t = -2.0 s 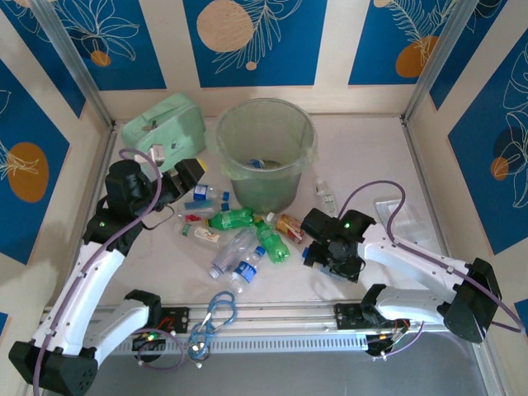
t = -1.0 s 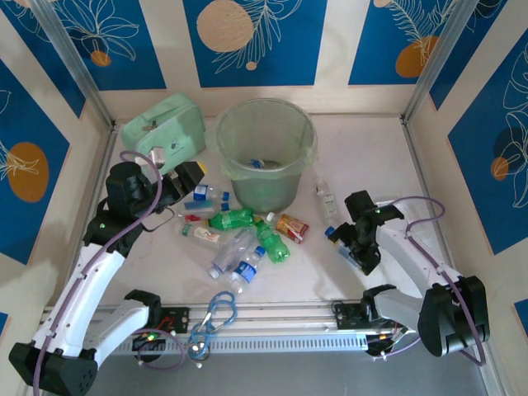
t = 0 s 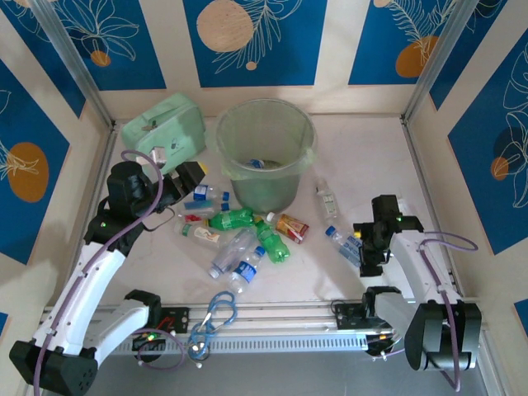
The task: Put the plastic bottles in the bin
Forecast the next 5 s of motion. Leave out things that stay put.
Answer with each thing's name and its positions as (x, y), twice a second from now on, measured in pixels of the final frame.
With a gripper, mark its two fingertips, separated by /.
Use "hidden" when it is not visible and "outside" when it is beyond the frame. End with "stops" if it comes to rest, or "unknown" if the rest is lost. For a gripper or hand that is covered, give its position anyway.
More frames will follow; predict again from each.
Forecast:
clear blue-capped bottle with blue lettering: (348, 247) (348, 247) (346, 249) (344, 238) (332, 213) (319, 200) (306, 187) (292, 174) (277, 148) (262, 122) (259, 118)
robot's left gripper: (192, 179)/(204, 168) (192, 179)/(205, 168) (192, 180)/(205, 169) (192, 180)/(205, 169) (210, 178)/(221, 171) (261, 201)/(269, 205) (266, 195)/(271, 196) (269, 191)/(271, 191) (267, 188)/(269, 188) (240, 150)/(243, 149) (239, 127)/(245, 125)
robot's right gripper: (358, 239)/(363, 269) (361, 242)/(365, 269) (361, 244)/(366, 262) (359, 224)/(367, 240) (342, 196)/(353, 210) (322, 166)/(331, 180) (308, 153)/(315, 167) (305, 150)/(312, 164) (301, 148)/(311, 167) (327, 160)/(343, 182) (339, 179)/(356, 201)

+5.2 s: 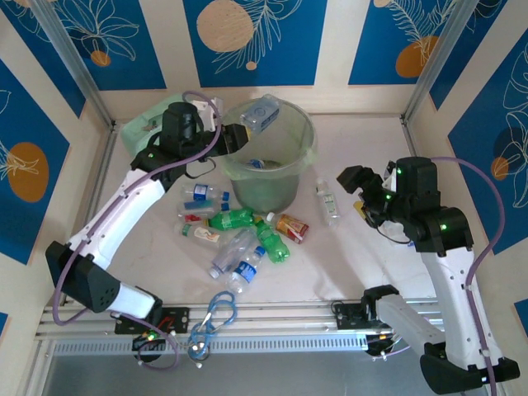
clear blue-capped bottle with blue lettering: (258, 116) (269, 161) (269, 161) (269, 161) (269, 161) (269, 161) (269, 161) (269, 161) hidden hidden hidden
clear white-capped bottle with white label: (328, 202) (328, 202) (328, 202) (328, 202) (330, 204) (334, 206) (327, 185) (320, 164) (275, 160) (256, 161) (253, 150)
robot's left gripper: (238, 135)/(247, 133) (229, 130)/(247, 127) (199, 158)/(218, 156) (196, 180)/(214, 176) (195, 180)/(214, 176) (196, 180)/(214, 176) (197, 181)/(215, 177) (216, 166)/(231, 162) (242, 140)/(255, 136) (248, 131)/(257, 128) (248, 128)/(254, 125)
robot's right gripper: (341, 179)/(357, 202) (342, 179)/(358, 202) (330, 193)/(353, 213) (323, 203)/(349, 217) (319, 207)/(344, 216) (327, 213)/(345, 220) (337, 202)/(353, 211) (320, 174)/(335, 179) (266, 178)/(282, 175) (249, 181)/(266, 174) (248, 182)/(272, 172)

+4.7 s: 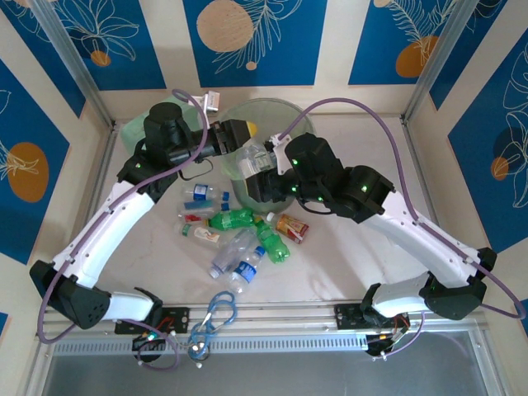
clear white-capped bottle with white label: (255, 161) (251, 143) (248, 127) (247, 122) (246, 123) (245, 124) (258, 125) (275, 127) (281, 140) hidden (280, 154)
robot's left gripper: (249, 131)/(255, 128) (239, 118)/(244, 113) (233, 90)/(231, 84) (235, 88)/(231, 81) (235, 88)/(230, 82) (235, 90)/(231, 84) (239, 99)/(230, 84) (193, 117)/(203, 107) (180, 173)/(200, 163) (167, 211)/(188, 199) (165, 217)/(183, 203)
robot's right gripper: (250, 182)/(268, 174) (253, 173)/(284, 166) (277, 139)/(288, 151) (253, 135)/(261, 145) (248, 138)/(255, 145) (249, 136)/(256, 143) (252, 135)/(260, 142) (271, 131)/(287, 137) (278, 137)/(304, 142) (263, 146)/(292, 145) (267, 208)/(295, 202)

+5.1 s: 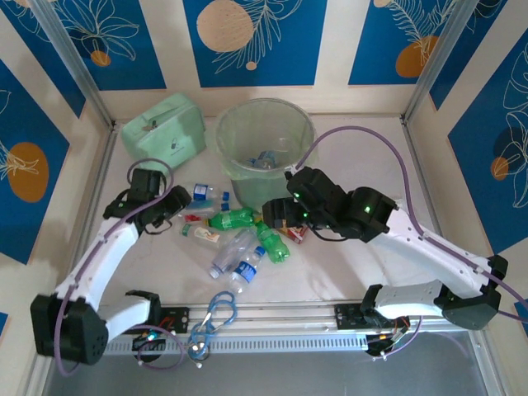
small bottle with blue label and cap: (205, 193) (205, 193) (205, 193) (207, 192) (208, 192) (207, 191) (198, 175) (191, 180) (207, 166) (211, 157) (211, 154)
robot's left gripper: (167, 212)/(184, 199) (174, 190)/(194, 175) (179, 196)/(198, 179) (185, 199)/(204, 182) (187, 196)/(204, 182) (188, 192)/(201, 182) (175, 172)/(190, 161) (166, 171)/(182, 161) (191, 154)/(201, 145) (201, 149)/(206, 138) (202, 146)/(205, 135)
robot's right gripper: (269, 211)/(297, 206) (280, 208)/(307, 206) (281, 208)/(308, 207) (282, 206)/(310, 205) (285, 204)/(311, 204) (288, 201)/(314, 202) (287, 200)/(312, 201) (254, 198)/(277, 197) (236, 182)/(256, 183) (231, 174)/(245, 177) (228, 175)/(237, 177)

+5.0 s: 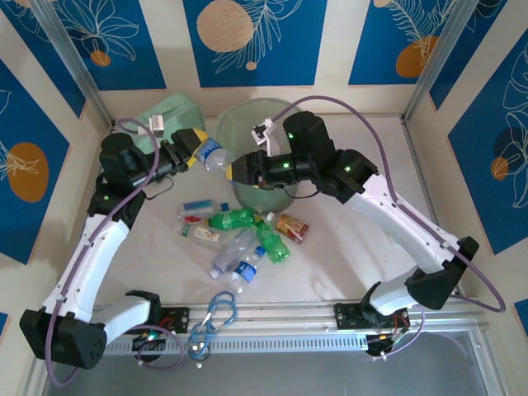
small bottle with blue label and cap: (211, 154) (211, 155) (242, 131) (255, 136) (251, 152) (250, 158) stops
clear bottle with green neck band: (202, 234) (202, 234) (202, 234) (202, 234) (202, 234) (202, 234) (202, 234) (202, 234) (203, 233) (200, 236) (197, 211)
robot's left gripper: (202, 146)/(205, 136) (200, 149)/(206, 134) (169, 161)/(189, 146) (164, 195)/(185, 179) (164, 207)/(184, 190) (169, 230)/(186, 213) (173, 243)/(188, 225) (177, 241)/(189, 225) (180, 236)/(190, 224) (181, 232)/(187, 224) (178, 197)/(183, 189)
robot's right gripper: (228, 175)/(237, 177) (229, 176)/(235, 178) (251, 146)/(258, 147) (258, 149)/(269, 151) (251, 145)/(271, 146) (260, 186)/(281, 182) (278, 225)/(300, 225) (274, 225)/(296, 225) (273, 226)/(295, 226) (273, 227)/(293, 227) (244, 219)/(267, 217)

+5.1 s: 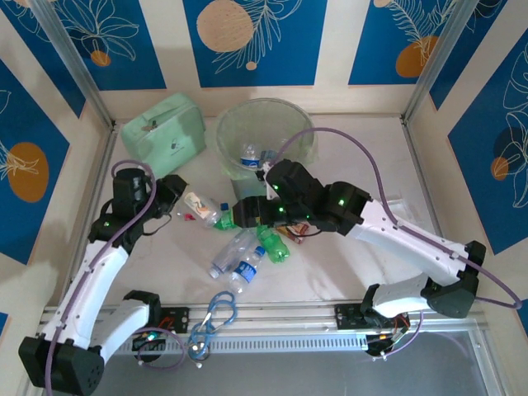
clear bottle with green neck band: (197, 205) (203, 177) (210, 167) (214, 161) (255, 132) (265, 142) (261, 156) stops
robot's left gripper: (179, 190)/(184, 182) (191, 158)/(192, 152) (203, 150)/(202, 145) (202, 158)/(203, 141) (195, 176)/(216, 170) (191, 187)/(221, 188) (187, 200)/(216, 201) (189, 206)/(215, 204) (192, 215)/(216, 210) (196, 216)/(218, 211) (196, 215)/(218, 210)
robot's right gripper: (237, 215)/(260, 213) (215, 195)/(243, 192) (209, 191)/(230, 189) (214, 186)/(230, 184) (257, 133)/(275, 136) (268, 135)/(293, 138) (283, 186)/(312, 183) (281, 245)/(304, 244) (270, 250)/(292, 250) (273, 252)/(293, 252) (278, 253)/(295, 253)

